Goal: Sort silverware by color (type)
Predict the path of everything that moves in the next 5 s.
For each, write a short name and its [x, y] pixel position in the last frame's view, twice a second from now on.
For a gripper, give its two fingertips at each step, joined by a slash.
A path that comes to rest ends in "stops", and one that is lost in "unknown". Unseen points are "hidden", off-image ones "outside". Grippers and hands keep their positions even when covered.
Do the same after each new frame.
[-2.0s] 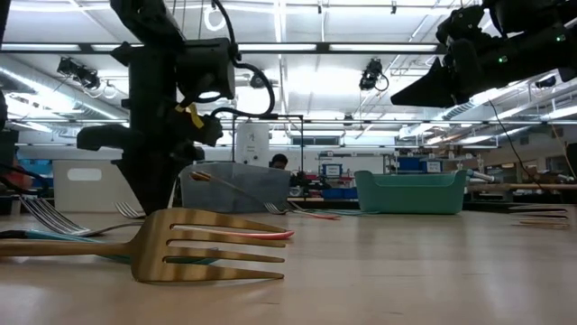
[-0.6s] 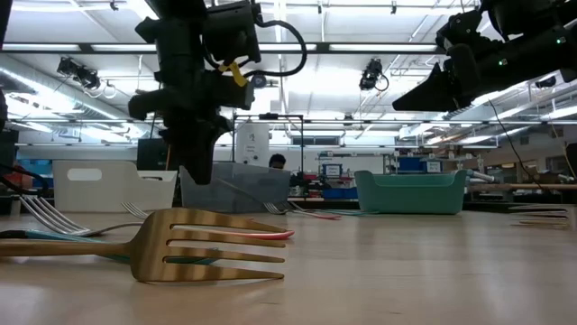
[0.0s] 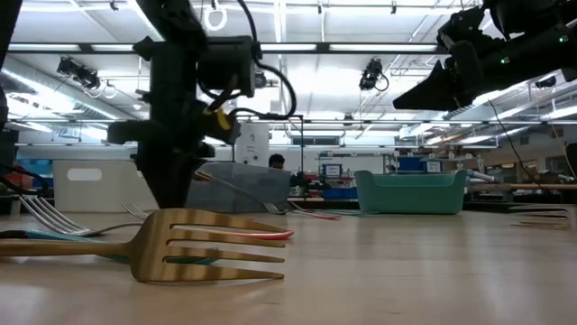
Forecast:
silver fork with pink handle: [173, 218] [171, 218] [188, 209] [234, 179] [281, 149] [309, 131] [312, 131] [316, 129] [319, 126] stops
robot's left gripper: [176, 212]/[166, 214] [166, 227]/[164, 227] [181, 211]/[180, 211] [229, 181]/[229, 181] [284, 143]/[284, 143] [311, 133]/[311, 133] [312, 131]/[312, 131] [316, 137]/[316, 137] [332, 123]/[332, 122] [337, 118]/[337, 117] [337, 119]/[340, 113]
robot's right gripper: [394, 104]/[394, 106] [393, 102]/[394, 104] [393, 103]/[394, 105] [393, 103]/[394, 105] [394, 104]/[395, 107] [383, 114]/[384, 112] [357, 125]/[356, 116] [350, 111]/[346, 93] [347, 117]/[341, 103] [344, 113]/[341, 107] [343, 111]/[343, 111]

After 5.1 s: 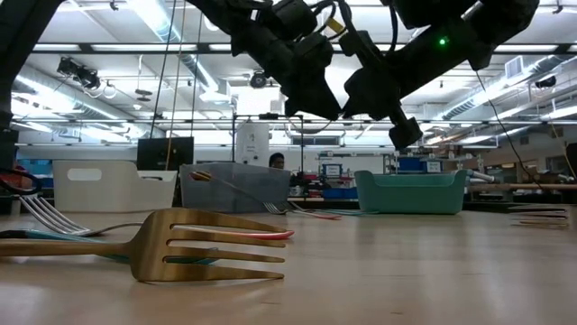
silver fork with pink handle: [324, 124] [347, 135] [364, 143] [381, 150] [391, 160] [399, 169] hidden hidden hidden hidden hidden
robot's left gripper: [337, 118]/[339, 111] [313, 138]/[315, 136] [292, 137]/[294, 136] [286, 142]/[289, 142] [272, 155]/[272, 157] [249, 145]/[246, 146] [241, 148]/[238, 148] [243, 148]/[241, 148] [259, 140]/[257, 144] [259, 149]/[258, 150] [265, 171]/[262, 174]
robot's right gripper: [344, 114]/[344, 113] [355, 132]/[355, 131] [365, 145]/[365, 144] [383, 140]/[383, 139] [395, 161]/[395, 161] [404, 173]/[404, 173] [405, 180]/[403, 178] [402, 178]/[400, 175] [394, 167]/[395, 163] [374, 148]/[377, 144] [355, 142]/[358, 142]

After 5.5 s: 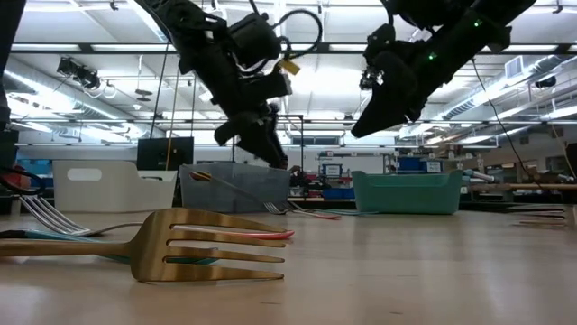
silver fork with pink handle: [301, 212] [301, 212] [301, 212] [297, 210] [292, 207] [292, 201] [315, 177] [349, 142] [352, 137] [356, 139] [372, 152]
robot's left gripper: [286, 162]/[282, 167] [296, 191]/[292, 194] [294, 207]/[290, 210] [299, 212]/[294, 216] [290, 220]/[289, 220] [295, 204]/[294, 204] [324, 173]/[324, 173] [351, 140]/[351, 140] [355, 136]/[355, 136] [361, 130]/[365, 124] [346, 146]/[349, 141]
robot's right gripper: [354, 133]/[357, 135] [362, 138]/[364, 140] [363, 136]/[365, 138] [364, 134]/[366, 137] [366, 135]/[368, 137] [367, 137]/[368, 136] [374, 136]/[371, 127] [376, 138]/[370, 123] [374, 135]/[371, 127] [373, 135]/[373, 134] [388, 149]/[387, 149]

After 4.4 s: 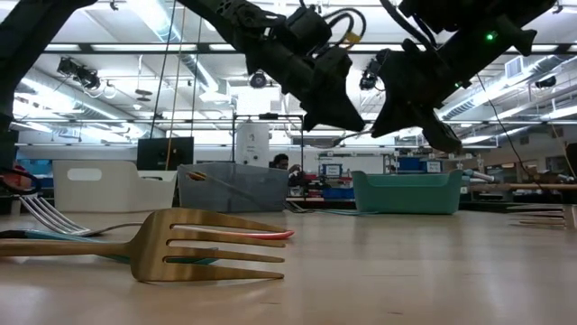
silver fork with pink handle: [352, 136] [369, 150] [383, 159] [386, 155] [394, 156] [406, 166] hidden hidden hidden hidden hidden
robot's left gripper: [362, 129]/[364, 125] [350, 147]/[353, 142] [329, 135]/[331, 130] [315, 152]/[316, 149] [294, 147]/[294, 143] [277, 144]/[276, 140] [258, 161]/[256, 156] [237, 170]/[233, 160] [240, 173]/[238, 167] [272, 147]/[274, 144] [292, 124]/[295, 123]
robot's right gripper: [373, 134]/[373, 133] [385, 147]/[385, 147] [396, 156]/[395, 156] [398, 152]/[398, 152] [406, 154]/[406, 153] [415, 168]/[414, 167] [410, 170]/[407, 164] [385, 145]/[386, 141] [361, 128]/[363, 131] [350, 147]/[352, 151] [349, 136]/[351, 140]

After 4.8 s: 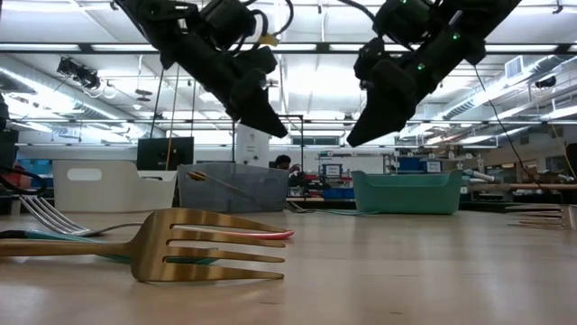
robot's left gripper: [284, 135]/[287, 134] [299, 136]/[303, 135] [314, 172]/[317, 171] [322, 188]/[323, 188] [324, 196]/[326, 196] [326, 201]/[327, 201] [322, 203]/[322, 203] [313, 194]/[313, 195] [295, 176]/[295, 177] [286, 177]/[286, 177] [288, 176]/[289, 177]
robot's right gripper: [349, 140]/[351, 144] [352, 132]/[353, 135] [364, 132]/[365, 135] [377, 140]/[378, 141] [374, 136]/[376, 137] [380, 117]/[381, 119] [388, 127]/[389, 128] [383, 156]/[385, 156] [360, 187]/[363, 185] [353, 214]/[356, 211] [367, 215]/[368, 215]

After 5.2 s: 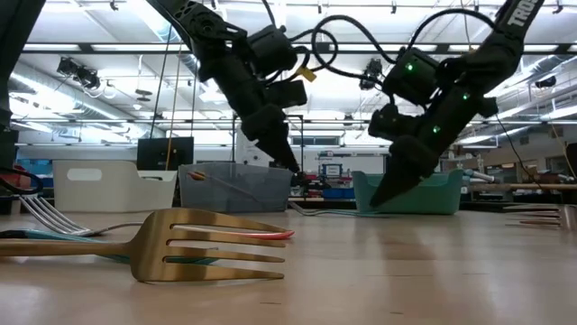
silver fork with teal handle: [340, 212] [340, 212] [340, 212] [340, 212] [333, 212] [315, 206] [298, 176] [275, 143] [249, 132] [218, 140] [179, 141]
robot's left gripper: [298, 171]/[298, 171] [322, 177]/[323, 179] [333, 201]/[335, 202] [322, 217]/[323, 220] [320, 219]/[320, 219] [301, 209]/[301, 209] [297, 173]/[297, 173] [280, 141]/[280, 141] [250, 132]/[251, 132] [208, 137]/[208, 138] [167, 140]/[167, 140]
robot's right gripper: [372, 204]/[372, 204] [380, 183]/[381, 183] [382, 175]/[383, 176] [392, 173]/[392, 174] [393, 170]/[393, 171] [392, 169]/[393, 169] [391, 159]/[391, 158] [383, 105]/[385, 105] [362, 111]/[363, 111] [364, 127]/[365, 127] [365, 129]/[366, 129]

